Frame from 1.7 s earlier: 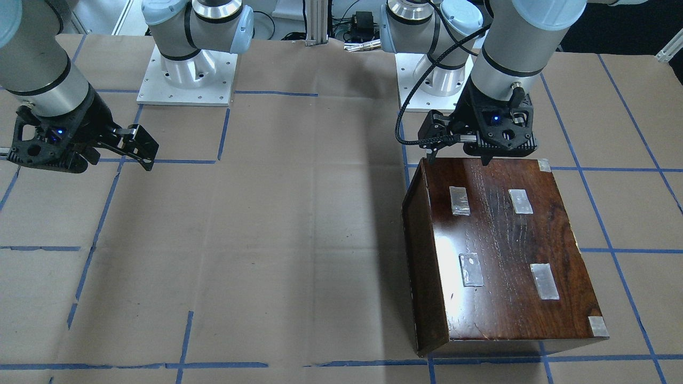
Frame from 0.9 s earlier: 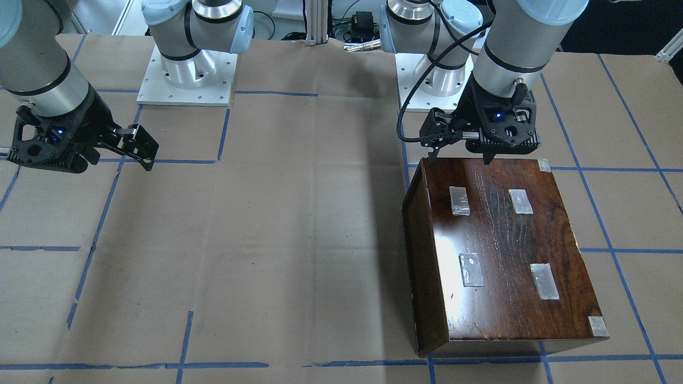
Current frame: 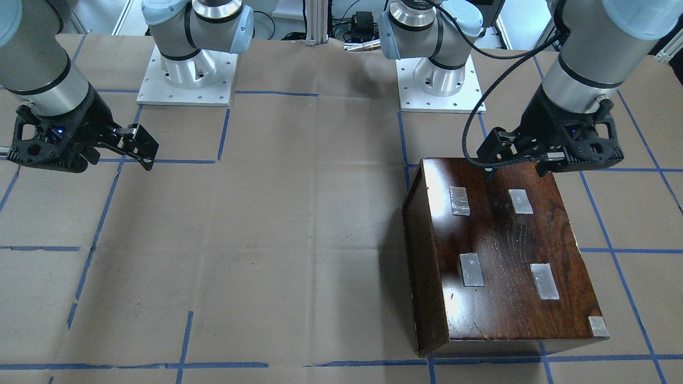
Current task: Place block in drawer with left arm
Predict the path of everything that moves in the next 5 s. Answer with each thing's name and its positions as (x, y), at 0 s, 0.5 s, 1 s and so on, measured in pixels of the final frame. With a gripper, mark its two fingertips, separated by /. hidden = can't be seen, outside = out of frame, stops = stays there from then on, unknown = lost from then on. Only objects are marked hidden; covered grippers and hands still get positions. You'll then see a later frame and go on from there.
light wooden drawer: hidden hidden hidden hidden hidden hidden hidden hidden (531, 253) (540, 253) (550, 253)
robot's left gripper: (533, 173)/(485, 176) (589, 181)/(544, 185) (625, 197)/(589, 195) (629, 209)/(596, 204) (615, 217)/(584, 211) (604, 229)/(574, 223) (597, 236)/(569, 230) (594, 249)/(566, 242) (595, 254)/(567, 248) (612, 255)/(582, 251) (624, 257)/(593, 253)

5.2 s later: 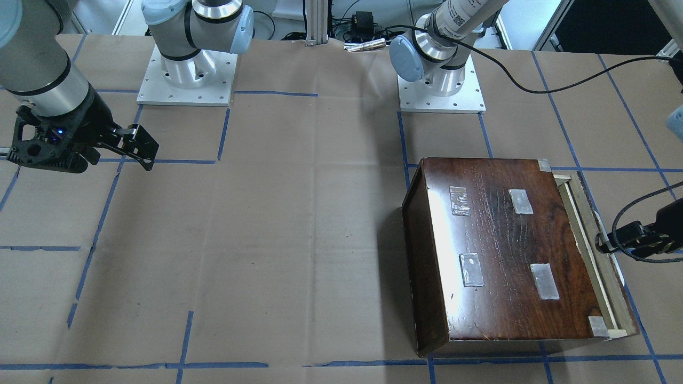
light wooden drawer: (554, 253) (569, 253) (584, 253) stops
robot's left gripper: (632, 257)/(601, 254) (651, 256)/(619, 254) (670, 253)/(638, 252) outside/(660, 251) outside outside outside outside outside outside outside

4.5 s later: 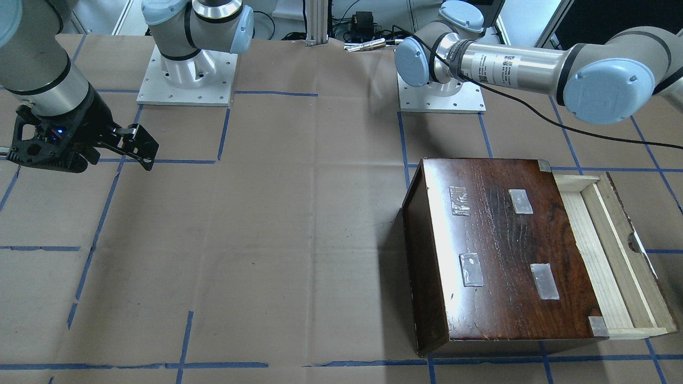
yellow block: hidden hidden hidden (664, 235) (635, 227) (612, 223) (602, 226) (592, 229) (586, 230) stops
robot's left gripper: outside outside outside (666, 233)/(644, 235) (615, 221)/(593, 224) (595, 224)/(574, 226) (587, 229)/(566, 231) (595, 230)/(568, 232) (616, 226)/(577, 229) (630, 210)/(589, 214) (605, 190)/(562, 195)

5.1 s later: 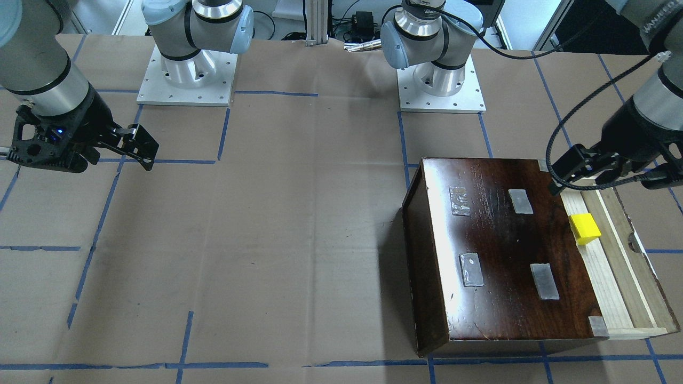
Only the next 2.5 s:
robot's left gripper: (595, 187)/(552, 192) (524, 171)/(477, 178) (490, 152)/(441, 153) (483, 147)/(435, 144) (478, 145)/(429, 140) (477, 145)/(429, 140)

